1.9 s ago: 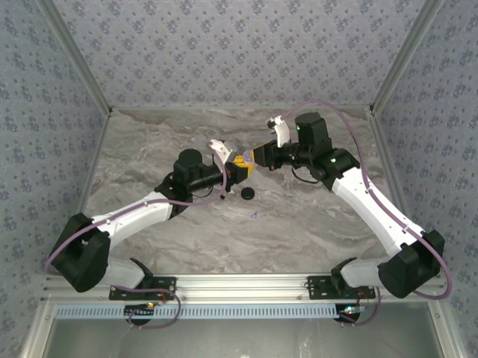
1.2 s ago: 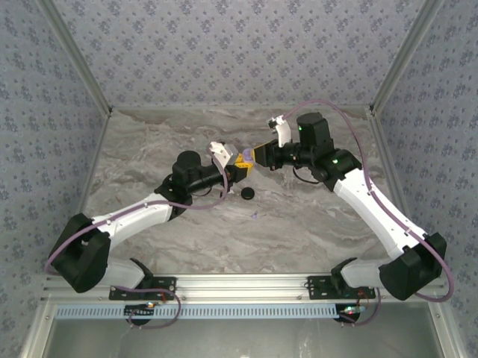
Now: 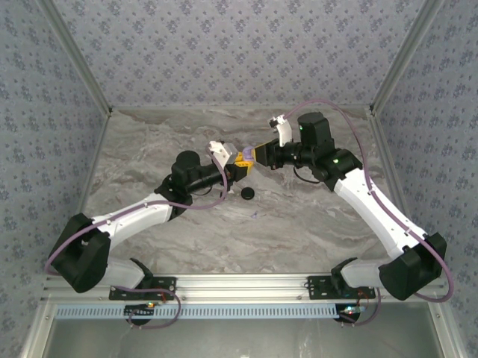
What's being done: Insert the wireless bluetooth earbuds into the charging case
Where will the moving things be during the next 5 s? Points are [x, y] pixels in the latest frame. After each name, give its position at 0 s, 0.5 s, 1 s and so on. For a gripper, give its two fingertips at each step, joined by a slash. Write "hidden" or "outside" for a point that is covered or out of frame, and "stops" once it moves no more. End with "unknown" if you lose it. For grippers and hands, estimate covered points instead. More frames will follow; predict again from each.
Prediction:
purple charging case: [249, 154] [248, 154] [248, 153] [247, 152] [248, 153] [249, 154] [247, 157] [234, 159] [226, 168] [223, 171] [222, 171]
purple earbud: [250, 155] [250, 155] [249, 154] [249, 154] [249, 154] [250, 155] [249, 158] [237, 160] [229, 169] [226, 171] [225, 172]
robot's left gripper: [249, 159]/[251, 162] [249, 159]/[251, 162] [249, 159]/[251, 162] [248, 158]/[250, 161] [247, 158]/[250, 161] [249, 160]/[251, 163] [246, 162]/[249, 165] [234, 163]/[237, 166] [223, 174]/[227, 176] [222, 175]/[225, 178] [220, 177]/[224, 179]
robot's right gripper: [253, 152]/[256, 150] [252, 153]/[256, 151] [250, 156]/[257, 153] [252, 156]/[260, 152] [254, 157]/[259, 154] [254, 156]/[259, 154] [256, 157]/[263, 154] [268, 182]/[276, 179] [256, 208]/[266, 205] [248, 214]/[260, 210] [248, 216]/[259, 212]

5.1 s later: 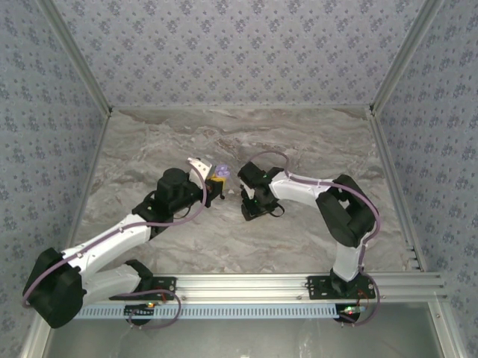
robot's right gripper: [249, 216]/[260, 212] [259, 211]/[265, 209] [261, 206]/[272, 202] [249, 206]/[262, 200] [250, 208]/[260, 203] [261, 203]/[269, 200] [271, 199]/[283, 197] [280, 192]/[283, 191] [279, 198]/[282, 197] [277, 204]/[280, 203] [273, 202]/[280, 199]

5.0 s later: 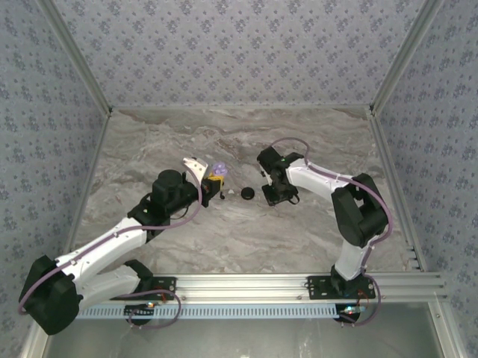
purple charging case: [220, 169] [220, 169] [220, 169] [220, 169] [220, 169] [219, 169] [219, 169] [221, 173] [226, 177] [232, 177] [235, 175]
purple earbud: [223, 170] [223, 170] [223, 170] [223, 170] [223, 170] [222, 170] [222, 170] [224, 174] [229, 177] [235, 177] [238, 175]
robot's left gripper: [217, 175]/[221, 177] [217, 175]/[221, 177] [217, 175]/[221, 177] [217, 175]/[221, 177] [217, 175]/[221, 177] [217, 176]/[220, 178] [217, 176]/[220, 178] [219, 177]/[222, 179] [225, 181]/[228, 183] [231, 182]/[234, 183] [236, 179]/[239, 181]
robot's right gripper: [273, 202]/[280, 199] [268, 203]/[277, 199] [269, 205]/[277, 202] [270, 205]/[278, 202] [273, 204]/[278, 202] [272, 204]/[279, 202] [273, 204]/[278, 202] [274, 199]/[279, 198] [268, 188]/[273, 188] [262, 177]/[266, 176] [254, 165]/[258, 165]

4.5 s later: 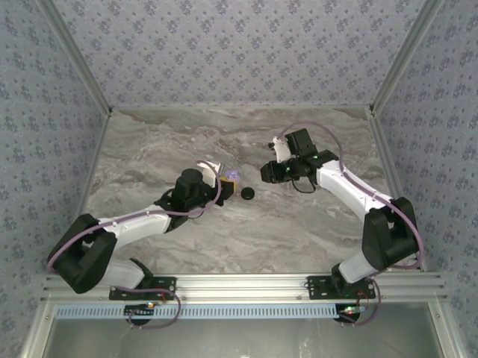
purple charging case: [232, 177] [235, 175] [239, 173] [240, 172] [242, 171] stops
purple earbud: [235, 177] [238, 175] [241, 174] [243, 172] stops
robot's left gripper: [231, 181]/[234, 183] [237, 179]/[239, 181] [239, 177]/[242, 179] [240, 177]/[243, 179] [242, 177]/[245, 179] stops
robot's right gripper: [261, 176]/[266, 175] [253, 165]/[257, 164] [245, 163]/[249, 162] stops

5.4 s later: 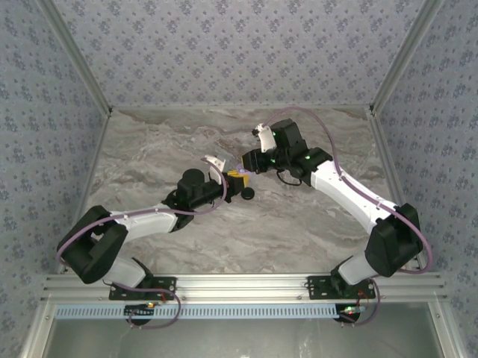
purple charging case: [243, 169] [243, 169] [243, 168] [242, 167] [243, 168] [248, 172] [250, 174] [250, 175] [250, 176] [250, 177] [247, 174]
purple earbud: [245, 171] [245, 171] [244, 169] [243, 168] [244, 169] [249, 175] [251, 177] [252, 178] [252, 178] [251, 179] [248, 175]
purple earbud: [241, 167] [241, 167] [240, 166] [240, 165] [241, 165] [246, 170] [249, 172] [249, 173] [249, 174] [249, 174] [246, 171]
robot's right gripper: [243, 161]/[247, 159] [243, 161]/[248, 160] [242, 162]/[247, 161] [241, 164]/[250, 162] [249, 159]/[259, 157] [263, 162]/[265, 161] [256, 164]/[257, 164] [253, 165]/[254, 165] [253, 168]/[254, 168] [253, 169]/[254, 168] [249, 175]/[250, 174]

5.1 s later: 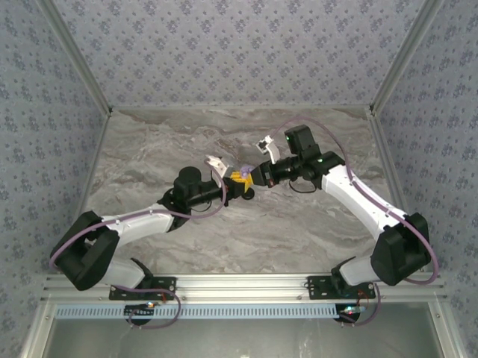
purple charging case: [246, 173] [248, 174] [250, 175] [252, 177] [249, 179] [247, 169] [239, 148] [236, 145] hidden [243, 148] [242, 148]
robot's left gripper: [247, 178]/[249, 181] [247, 178]/[249, 181] [249, 180]/[251, 183] [251, 181]/[252, 184] [247, 180]/[249, 183] [244, 170]/[247, 172] [236, 152]/[239, 152] [238, 149]/[241, 149] [237, 151]/[244, 149] [225, 155]/[238, 152] [223, 177]/[234, 177]
robot's right gripper: [248, 178]/[249, 178] [256, 166]/[258, 166] [257, 165]/[258, 165] [251, 166]/[252, 166] [249, 171]/[250, 171] [258, 168]/[260, 167] [281, 172]/[284, 172] [282, 177]/[286, 177] [283, 178]/[286, 177] [280, 184]/[286, 184] [265, 178]/[271, 178]

